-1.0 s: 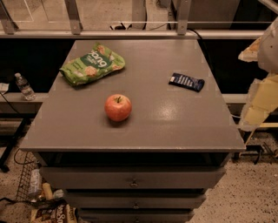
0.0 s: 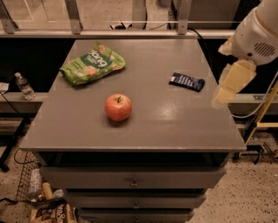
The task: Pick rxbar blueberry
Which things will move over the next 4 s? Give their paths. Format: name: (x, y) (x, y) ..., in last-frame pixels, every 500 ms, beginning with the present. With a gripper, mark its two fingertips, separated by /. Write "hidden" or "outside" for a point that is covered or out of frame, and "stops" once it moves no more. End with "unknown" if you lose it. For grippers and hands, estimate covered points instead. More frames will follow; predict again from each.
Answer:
robot gripper: (216, 106)/(220, 51) (192, 94)/(202, 51) (173, 89)/(184, 57) (173, 88)/(183, 60) (176, 89)/(185, 62) (180, 93)/(188, 65) (181, 95)/(186, 69) (180, 93)/(184, 73) (181, 87)/(183, 76)

